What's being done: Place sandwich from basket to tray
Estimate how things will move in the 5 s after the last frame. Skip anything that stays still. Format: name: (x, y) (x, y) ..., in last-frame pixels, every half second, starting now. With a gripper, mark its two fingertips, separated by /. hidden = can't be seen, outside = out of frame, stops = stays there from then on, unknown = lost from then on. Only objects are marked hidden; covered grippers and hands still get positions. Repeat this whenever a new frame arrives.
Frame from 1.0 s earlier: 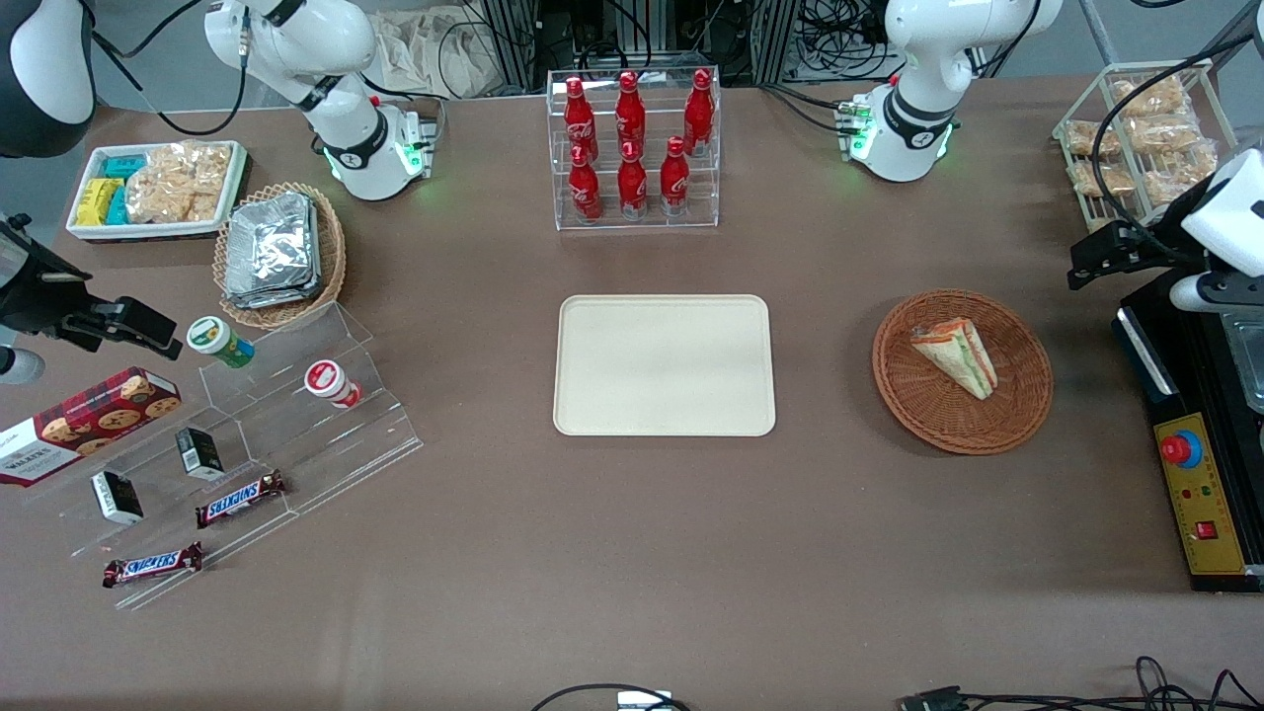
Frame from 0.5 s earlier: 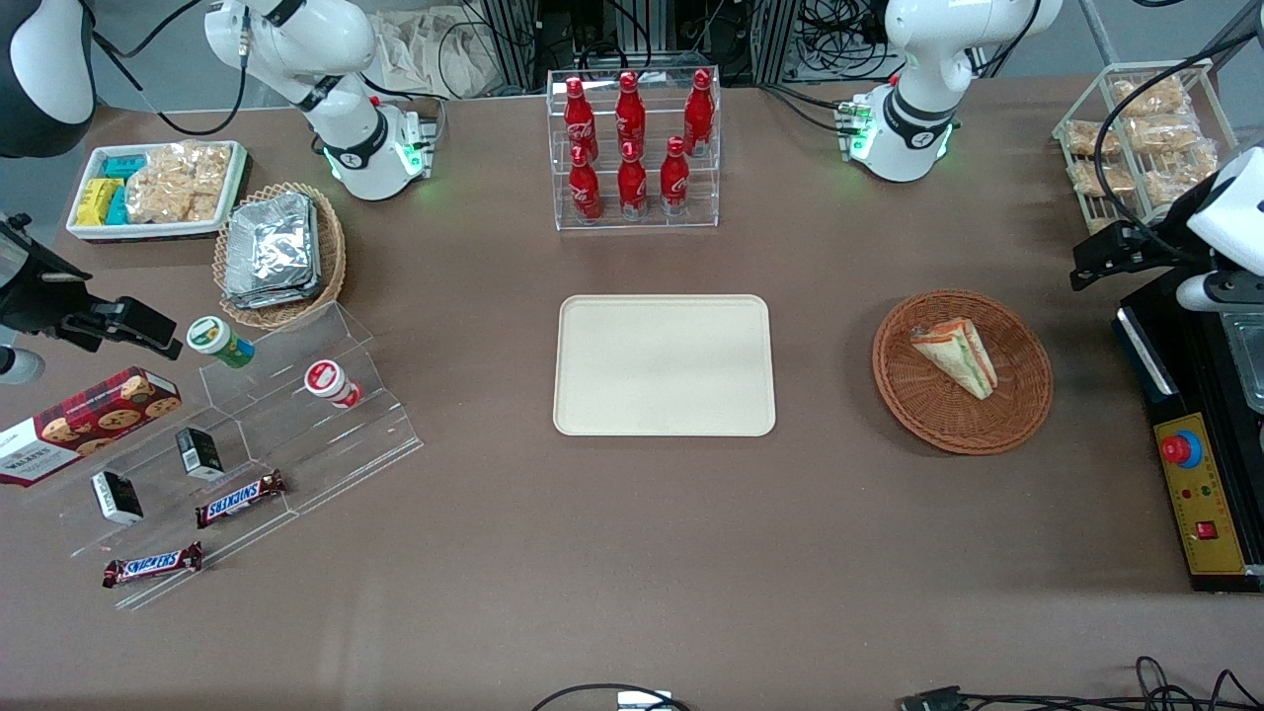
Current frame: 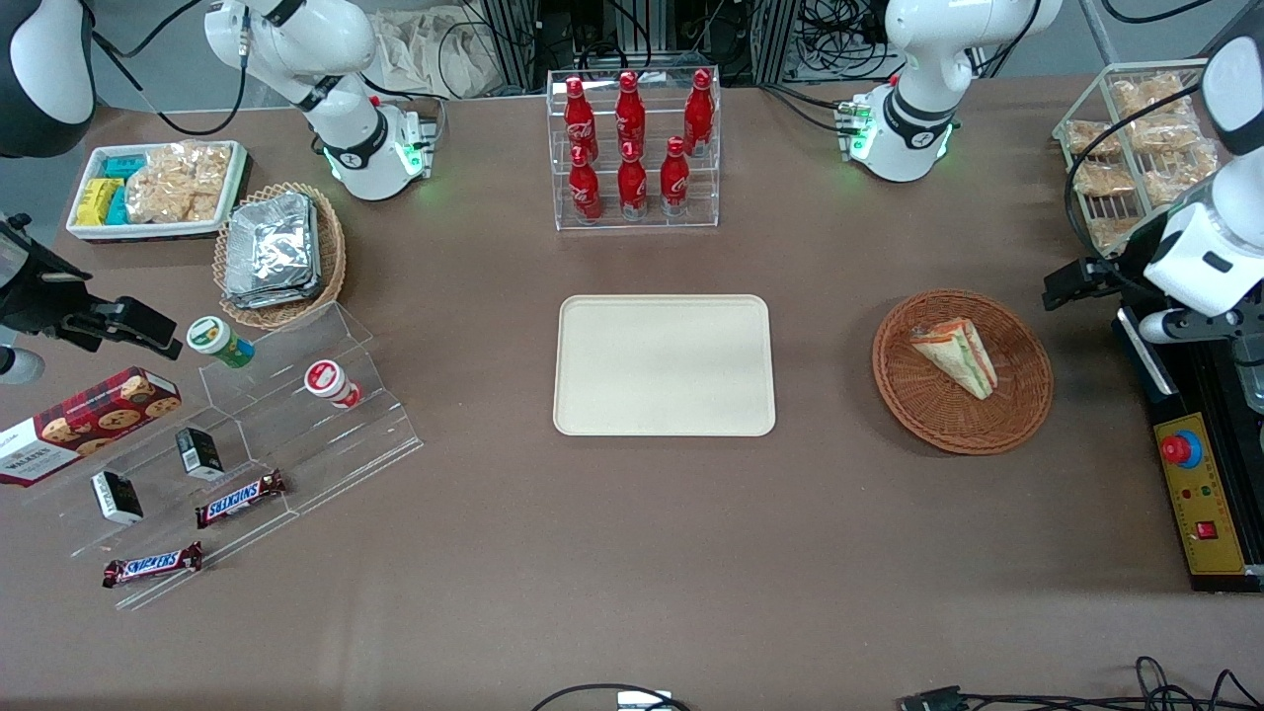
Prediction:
triangular sandwich: (958, 355) (958, 355) (958, 355) (958, 355) (958, 355) (958, 355) (961, 354) (970, 349) (978, 345) (970, 342) (910, 334)
gripper: (1049, 303)/(1121, 297) (1005, 317)/(1064, 301) (983, 326)/(1035, 304) (966, 335)/(1011, 311) (955, 350)/(996, 325) (937, 359)/(975, 334) (933, 360)/(963, 339) (942, 354)/(953, 347) (960, 328)/(974, 323) (961, 316)/(974, 316) (905, 309)/(917, 312)

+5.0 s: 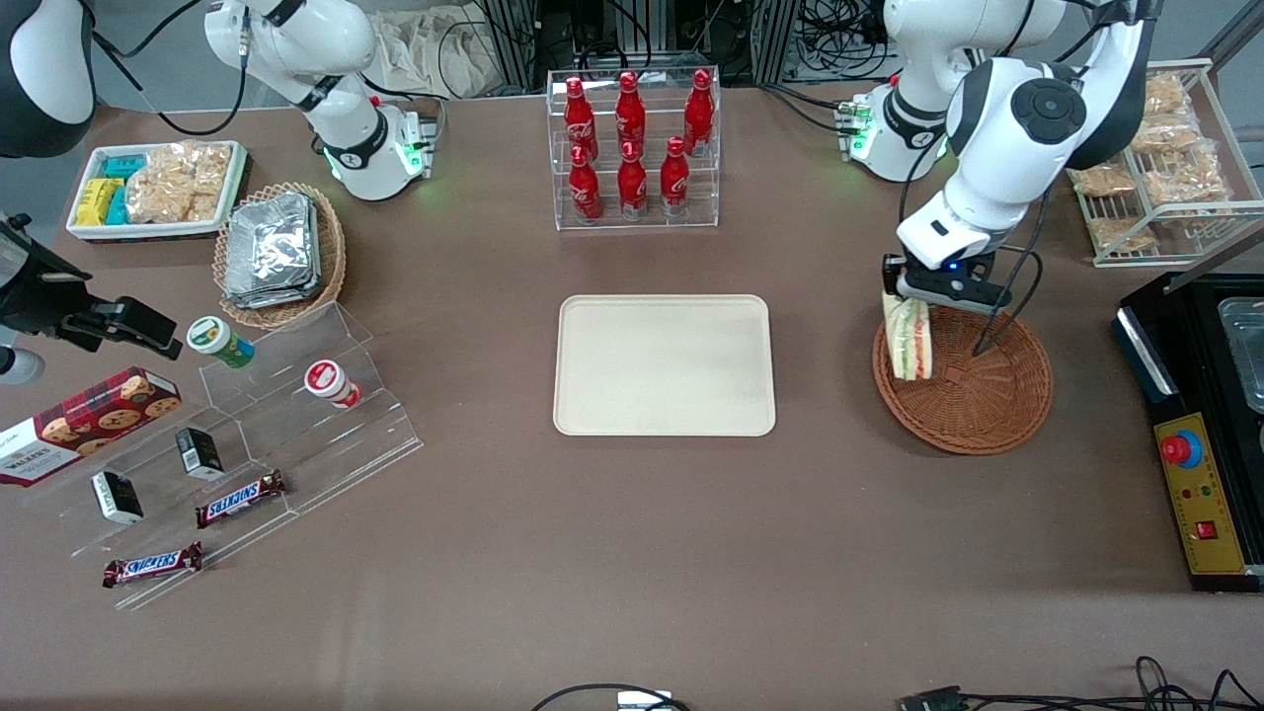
triangular sandwich: (907, 334) (828, 326) (770, 346) (737, 355) stops
gripper: (901, 308)/(914, 311) (822, 300)/(834, 303) (762, 316)/(774, 319) (732, 329)/(742, 332) (722, 335)/(732, 339) (722, 336)/(735, 340) (719, 336)/(742, 342) (701, 340)/(751, 351) (740, 366)/(795, 365) (837, 400)/(899, 394) (917, 390)/(985, 384)

